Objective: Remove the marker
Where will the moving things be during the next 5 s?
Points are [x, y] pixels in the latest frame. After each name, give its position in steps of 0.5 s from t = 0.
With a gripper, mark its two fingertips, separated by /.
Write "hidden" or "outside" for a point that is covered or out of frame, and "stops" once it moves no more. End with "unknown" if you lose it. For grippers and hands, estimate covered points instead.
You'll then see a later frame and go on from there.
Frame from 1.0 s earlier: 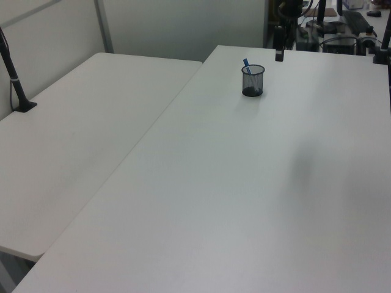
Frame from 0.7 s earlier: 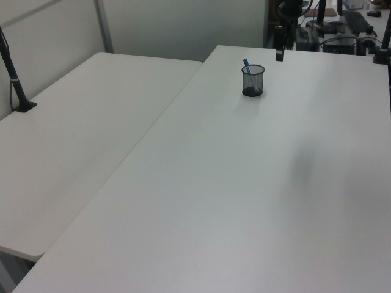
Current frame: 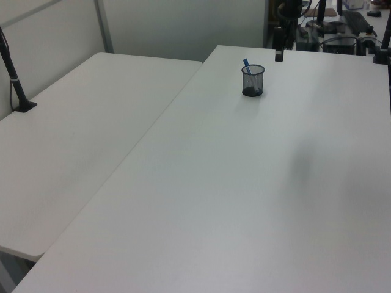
blue and white marker: [252, 76] [252, 76] [252, 76] [252, 76] [252, 76] [252, 76] [252, 74] [250, 65] [248, 50] [249, 65] [252, 92]
gripper: [288, 47]/[279, 60] [283, 43]/[271, 54] [270, 42]/[256, 50] [262, 48]/[247, 55] [255, 57]/[243, 62] [248, 62]/[242, 64] [246, 62]/[243, 63] [244, 52]/[241, 53] [241, 31]/[238, 32] [238, 51]/[235, 53] [236, 83]/[234, 85]

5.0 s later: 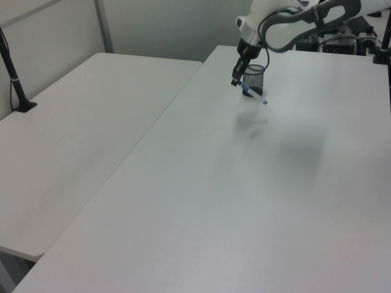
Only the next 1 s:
blue and white marker: [252, 92] [248, 116] [248, 120]
gripper: [236, 83]/[234, 85] [231, 107]/[230, 110] [231, 105]/[225, 116]

